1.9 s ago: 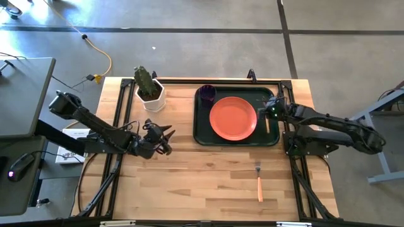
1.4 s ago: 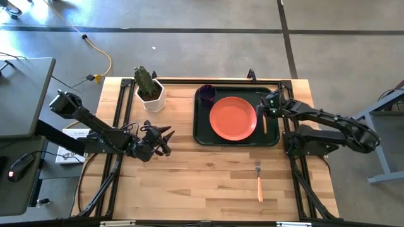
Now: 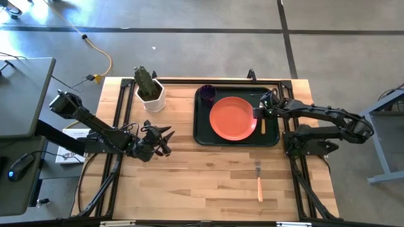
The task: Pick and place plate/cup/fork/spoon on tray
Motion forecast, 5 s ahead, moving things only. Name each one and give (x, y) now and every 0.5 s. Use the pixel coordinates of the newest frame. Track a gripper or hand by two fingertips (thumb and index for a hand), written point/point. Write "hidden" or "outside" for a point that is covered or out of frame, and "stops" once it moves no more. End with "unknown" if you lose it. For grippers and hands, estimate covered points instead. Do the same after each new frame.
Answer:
fork with peach handle: (259, 180) (259, 180) (259, 180) (259, 180) (259, 180) (259, 180) (259, 180) (259, 180) (259, 180) (258, 181) (251, 184)
hand on the left: outside outside outside outside outside outside outside outside (371, 42)/(365, 44) (329, 77)/(324, 80) outside
hand on the right: outside outside outside outside outside outside outside outside (387, 49)/(383, 55) (377, 105)/(374, 112) outside
robot's left gripper: (172, 128)/(175, 131) (172, 129)/(175, 133) (172, 128)/(175, 131) (175, 129)/(178, 133) (192, 142)/(193, 147) (222, 147)/(223, 155) (250, 156)/(249, 164) (258, 157)/(258, 164) (257, 157)/(257, 164) (256, 164)/(255, 171) (250, 167)/(248, 174)
robot's right gripper: (260, 114)/(264, 114) (265, 127)/(269, 126) (250, 142)/(253, 141) (252, 160)/(254, 159) (258, 175)/(259, 174) (261, 178)/(262, 177) (269, 177)/(271, 177) (278, 168)/(280, 168) (269, 166)/(270, 166) (264, 182)/(265, 182) (257, 185)/(258, 185)

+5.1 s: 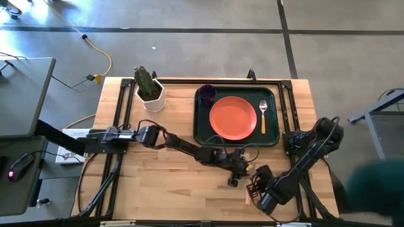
fork with peach handle: (250, 184) (250, 184) (250, 183) (250, 183) (250, 183) hidden hidden (271, 119) (270, 117) (268, 116) (268, 115)
robot's left gripper: (250, 167)/(249, 174) (252, 155)/(252, 162) (253, 163)/(253, 170) (250, 160)/(250, 167) (236, 147)/(236, 155) (198, 118)/(200, 127) (179, 110)/(182, 118) (176, 107)/(180, 115) stops
robot's right gripper: (260, 184)/(260, 184) (264, 181)/(264, 181) (264, 181)/(264, 181) (259, 177)/(259, 177) (248, 177)/(256, 175) (248, 178)/(251, 177) (261, 154)/(261, 153) (267, 116)/(267, 116) (266, 113)/(266, 113) (267, 111)/(267, 111) (266, 109)/(266, 109)

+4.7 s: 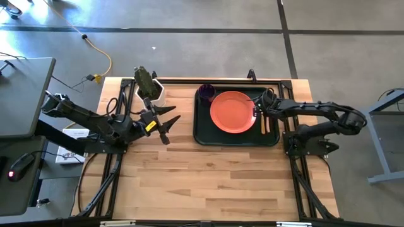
robot's left gripper: (176, 107)/(180, 115) (176, 107)/(180, 115) (175, 106)/(179, 114) (173, 114)/(175, 123) (172, 106)/(176, 114) (161, 104)/(166, 111) (169, 114)/(170, 117) (162, 117)/(162, 118) (158, 122)/(158, 122) stops
robot's right gripper: (265, 110)/(266, 110) (267, 110)/(267, 110) (264, 107)/(267, 107) (239, 113)/(242, 110) (223, 127)/(223, 122) (242, 122)/(242, 122) (255, 121)/(255, 121) (257, 123)/(257, 123) (260, 131)/(260, 131) (260, 130)/(260, 130) (257, 134)/(257, 134)

